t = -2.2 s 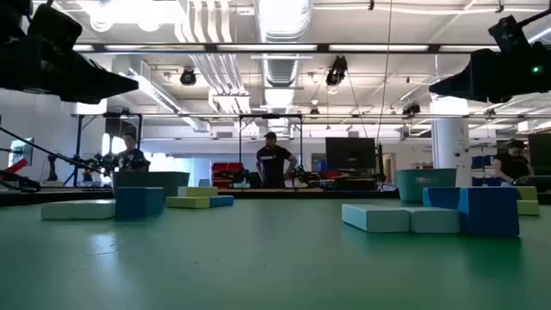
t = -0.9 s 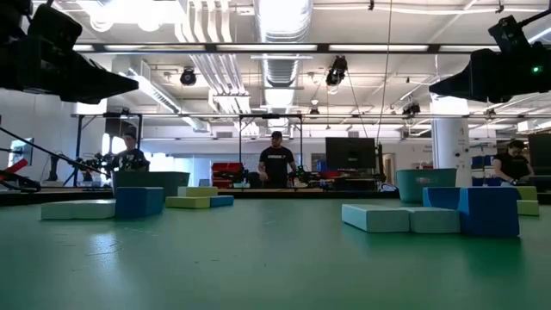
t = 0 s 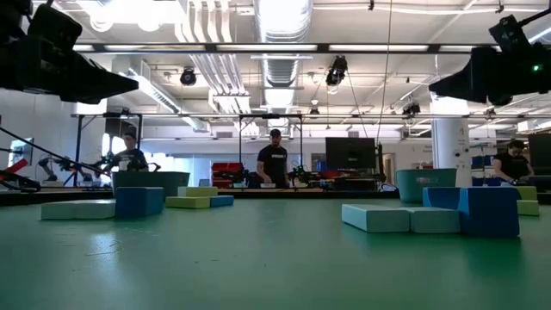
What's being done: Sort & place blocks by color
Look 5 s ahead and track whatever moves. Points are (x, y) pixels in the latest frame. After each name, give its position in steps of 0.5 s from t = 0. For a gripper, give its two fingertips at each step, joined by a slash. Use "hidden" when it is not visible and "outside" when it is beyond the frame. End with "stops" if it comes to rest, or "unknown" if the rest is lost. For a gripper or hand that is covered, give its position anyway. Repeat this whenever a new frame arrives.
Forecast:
robot's left gripper: (137, 94)/(137, 94) (140, 39)/(139, 39) (136, 20)/(135, 20) (145, 27)/(145, 27) (172, 43)/(172, 43) (201, 76)/(201, 76) (216, 115)/(216, 115) (203, 159)/(203, 159) (194, 162)/(198, 167) (197, 166)/(206, 171) (190, 179)/(199, 184)
robot's right gripper: (429, 95)/(435, 99) (427, 71)/(426, 84) (421, 45)/(420, 58) (404, 30)/(404, 41) (404, 31)/(404, 41) (404, 30)/(404, 41) (404, 32)/(404, 42) (404, 34)/(404, 43) (403, 40)/(404, 48) (403, 45)/(404, 53) (403, 45)/(404, 53)

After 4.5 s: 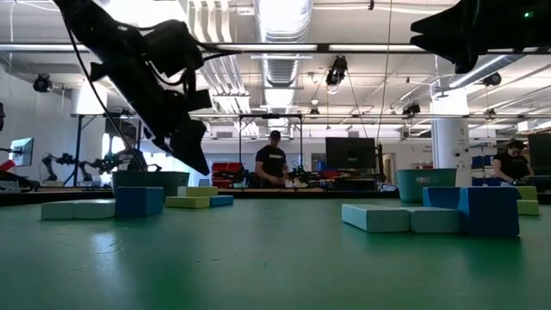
yellow-green block: (198, 192) (198, 192) (198, 192) (199, 192) (200, 191) (188, 172) (173, 148) (142, 156) (127, 159) (129, 165) (133, 165)
robot's left gripper: (196, 167)/(205, 172) (190, 180)/(198, 185) (190, 182)/(199, 186) (190, 182)/(200, 186) (196, 198)/(202, 201) (200, 181)/(206, 182) (168, 148)/(175, 150) (138, 154)/(146, 156) (120, 160)/(126, 162) (125, 170)/(130, 173) (130, 168)/(137, 172)

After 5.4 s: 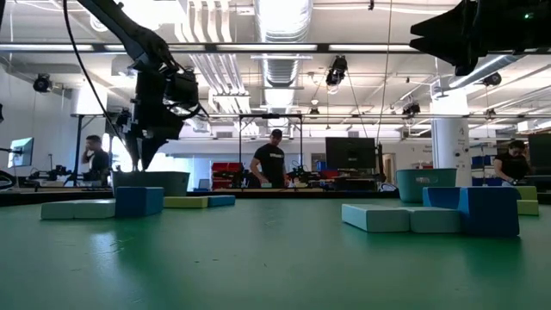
flat blue block: (220, 201) (220, 201) (220, 201) (220, 201) (220, 201) (221, 201) (222, 200) (261, 155) (299, 83) (323, 13) (320, 10)
robot's left gripper: (134, 162)/(143, 166) (143, 135)/(153, 137) (182, 115)/(194, 114) (197, 143)/(212, 143) (208, 176)/(225, 178) (206, 194)/(223, 199) (208, 202)/(216, 204) (253, 162)/(260, 162) (315, 61)/(320, 57) (322, 12)/(326, 4) (321, 9)/(325, 0)
robot's right gripper: (403, 48)/(404, 56) (404, 49)/(404, 58) (404, 49)/(404, 59) (403, 50)/(404, 59) (403, 51)/(404, 60) (403, 51)/(404, 61) (403, 51)/(404, 60) (404, 46)/(402, 56) (400, 21)/(393, 33) (384, 0)/(377, 17) outside

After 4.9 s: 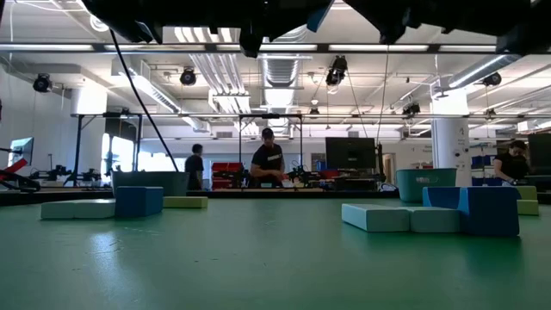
flat blue block: (320, 11) (320, 8) (335, 29) (353, 56) (372, 83) (407, 117) (421, 140) hidden hidden hidden hidden
robot's left gripper: (322, 8)/(326, 0) (321, 4)/outside (322, 3)/outside (311, 30)/(321, 13) (256, 18)/(268, 14) (244, 21)/(255, 17) (242, 22)/(253, 18) (242, 22)/(253, 18) (242, 22)/(254, 18) (242, 23)/(253, 19) (238, 46)/(249, 41)
robot's right gripper: outside outside outside (328, 5)/(328, 11) (357, 70)/(360, 72) (397, 117)/(398, 116) (415, 147)/(409, 146) (414, 167)/(408, 167) (424, 173)/(410, 172) (420, 153)/(408, 149) (397, 115)/(397, 113)

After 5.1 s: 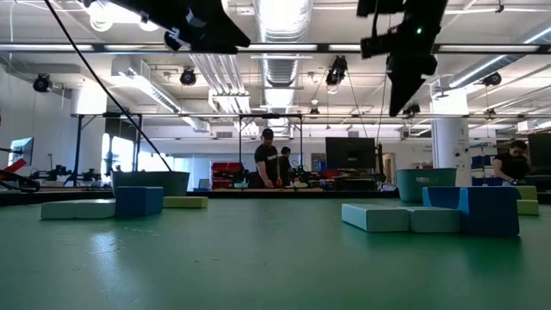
mint green block: (69, 209) (69, 209) (69, 209) (69, 209) (62, 209) (57, 209) (57, 209) (54, 209) (46, 209) (56, 149) (22, 57)
robot's left gripper: (237, 51)/(248, 44) (218, 74)/(231, 56) (98, 151)/(122, 145) (89, 180)/(91, 180) (74, 197)/(76, 197) (68, 182)/(74, 183) (54, 189)/(79, 194) (54, 205)/(81, 210) (60, 208)/(74, 210) (72, 156)/(85, 157) (23, 69)/(39, 63)
robot's right gripper: (393, 110)/(393, 109) (363, 84)/(363, 84) (365, 89)/(365, 89) (366, 90)/(366, 90) (367, 91)/(366, 91) (367, 92)/(367, 92) (368, 94)/(368, 94) stops

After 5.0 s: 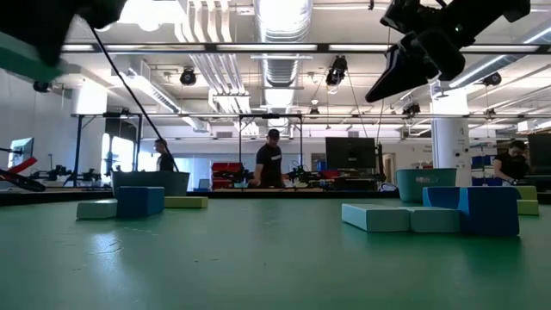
robot's left gripper: (23, 69)/(39, 63) outside outside outside outside (79, 76)/(97, 59) (237, 52)/(237, 45) (275, 51)/(277, 49) (266, 34)/(270, 31) stops
robot's right gripper: (371, 97)/(371, 97) (372, 99)/(372, 99) (372, 99)/(372, 99) (372, 99)/(372, 99) (372, 99)/(372, 99) (372, 99)/(372, 99) (381, 94)/(381, 96) (469, 145)/(469, 146) outside (536, 178)/(544, 180) (530, 203)/(541, 200)

